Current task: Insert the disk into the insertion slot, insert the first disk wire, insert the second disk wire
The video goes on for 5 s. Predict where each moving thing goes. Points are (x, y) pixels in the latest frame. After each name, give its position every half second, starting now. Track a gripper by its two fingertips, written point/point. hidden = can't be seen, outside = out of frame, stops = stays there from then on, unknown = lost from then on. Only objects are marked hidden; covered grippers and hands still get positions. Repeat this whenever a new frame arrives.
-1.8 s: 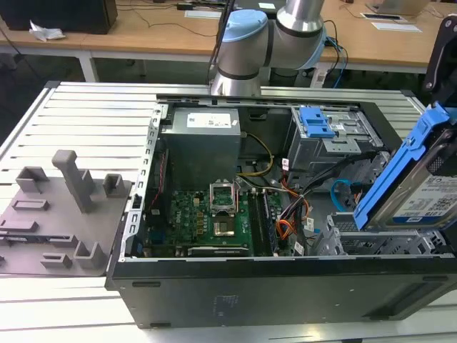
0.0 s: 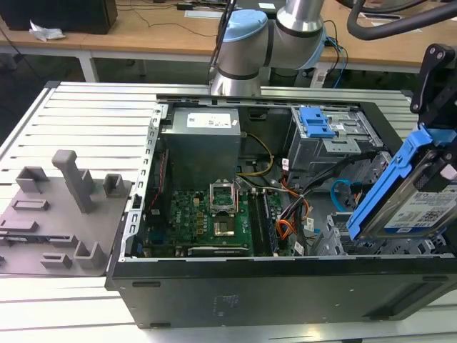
hard disk in blue caddy: (422, 188) (420, 190) (417, 192) (414, 189) (410, 179) (409, 178) (407, 178) (402, 179) (399, 182) (396, 186) (392, 191)
gripper: (414, 160)/(429, 180) (412, 162)/(427, 183) (409, 166)/(423, 186) (405, 160)/(419, 179) (401, 152)/(414, 170) (402, 151)/(414, 168) (399, 151)/(412, 169) (393, 152)/(405, 170) (390, 157)/(401, 174) (387, 161)/(398, 178) (382, 162)/(393, 179)

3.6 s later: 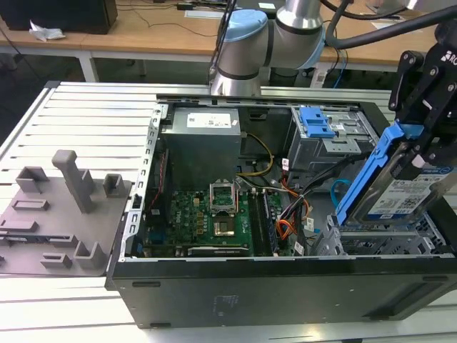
hard disk in blue caddy: (401, 179) (398, 183) (395, 187) (392, 191) (388, 196) (386, 199) (384, 202) (364, 238) (360, 245) stops
gripper: (393, 153)/(404, 170) (389, 158)/(400, 175) (386, 161)/(397, 178) (381, 163)/(392, 180) (377, 170)/(387, 187) (373, 176)/(383, 193) (373, 176)/(383, 193) (372, 173)/(384, 195) (373, 177)/(382, 192) (377, 184)/(378, 185) (378, 184)/(378, 185)

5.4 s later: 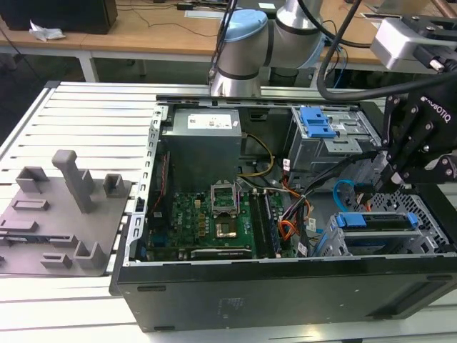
gripper: (387, 184)/(387, 184) (385, 188)/(385, 188) (382, 193)/(382, 193) (384, 195)/(384, 196) (384, 200)/(385, 201) (385, 202)/(386, 202) (386, 202)/(386, 202) (386, 202)/(386, 202) (392, 201)/(392, 202) (404, 201)/(404, 201) (407, 198)/(408, 199)

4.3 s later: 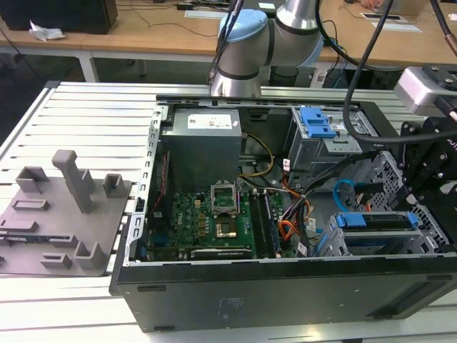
gripper: (401, 201)/(401, 201) (406, 200)/(406, 200) (407, 198)/(408, 198) (407, 197)/(408, 199) (402, 188)/(414, 208) (401, 187)/(413, 206) (392, 174)/(404, 191) (384, 161)/(395, 177) (379, 154)/(389, 169) (377, 157)/(386, 172) (376, 160)/(385, 175)

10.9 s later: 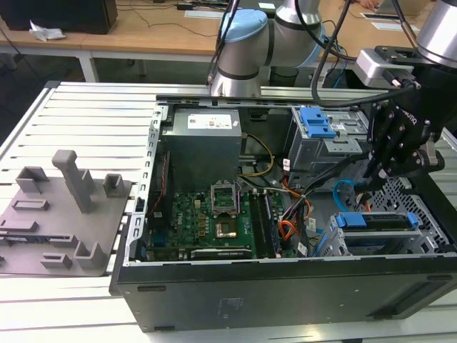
disk power wire with black connector: (368, 192) (368, 192) (368, 192) (368, 191) (367, 191) (368, 191) (370, 193) (372, 197) (374, 199) (376, 201) (377, 202)
gripper: (372, 174)/(377, 181) (371, 175)/(376, 182) (371, 177)/(375, 184) (372, 179)/(374, 183) (372, 179)/(374, 183) (373, 179)/(375, 183) (376, 182)/(378, 185) (380, 188)/(382, 191) (382, 192)/(384, 195) (383, 194)/(386, 198) (385, 197)/(387, 200)

